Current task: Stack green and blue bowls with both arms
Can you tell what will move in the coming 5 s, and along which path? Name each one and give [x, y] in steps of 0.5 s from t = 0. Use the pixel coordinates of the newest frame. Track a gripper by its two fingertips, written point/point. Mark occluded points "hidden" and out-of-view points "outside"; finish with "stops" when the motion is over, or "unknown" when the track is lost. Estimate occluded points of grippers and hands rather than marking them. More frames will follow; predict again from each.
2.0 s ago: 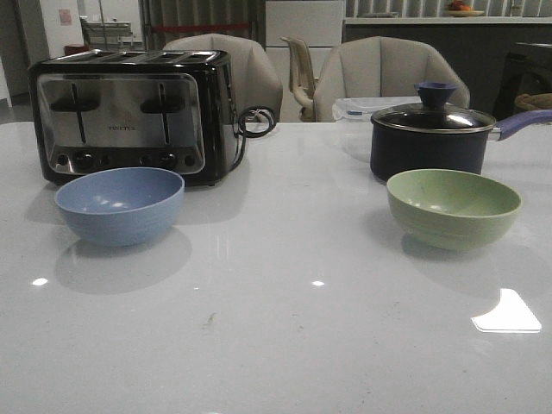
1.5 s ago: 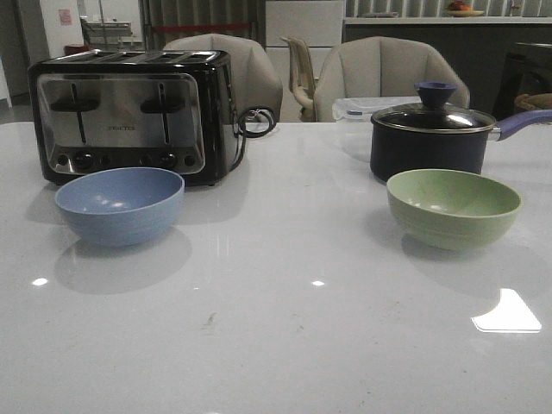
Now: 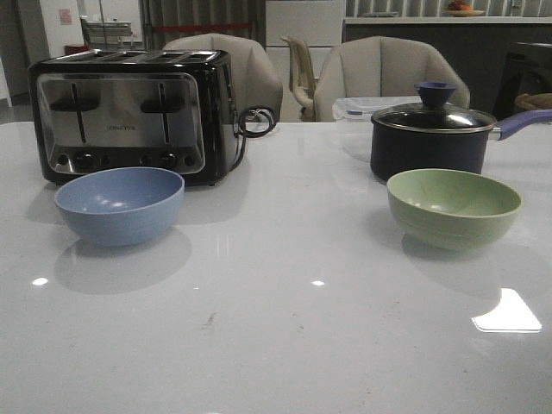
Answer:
green bowl: [454, 209] [454, 209] [454, 209] [454, 209] [454, 209] [446, 206] [374, 125] [337, 151] [307, 201] [279, 248] [279, 248]
robot's right gripper: outside outside outside [550, 134]/outside [479, 202]/[538, 207] [492, 216]/[510, 218] [430, 114]/[446, 114] [314, 200]/[329, 197] [305, 236]/[338, 229] [328, 109]/[369, 105] [518, 42]/outside

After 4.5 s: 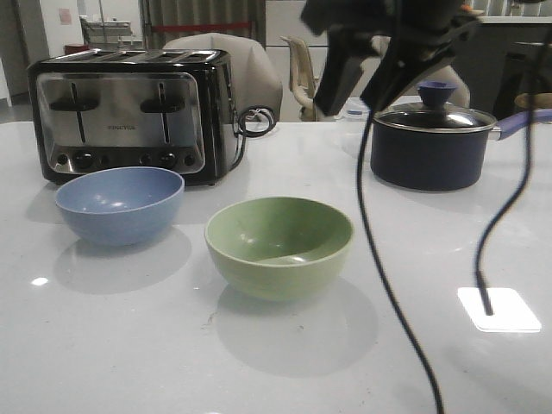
blue bowl: [120, 206] [120, 206] [120, 206] [120, 206] [120, 206] [121, 177] [191, 186] [275, 204] [283, 220] [281, 226] [281, 226]
robot's left gripper: outside outside outside [49, 182]/[95, 188] [84, 204]/[115, 208] [81, 188]/[91, 189] [165, 104]/[175, 104] [242, 181]/[251, 183] [238, 200]/[266, 208] outside outside
robot's right gripper: [324, 115]/[364, 111] [509, 41]/outside outside stops

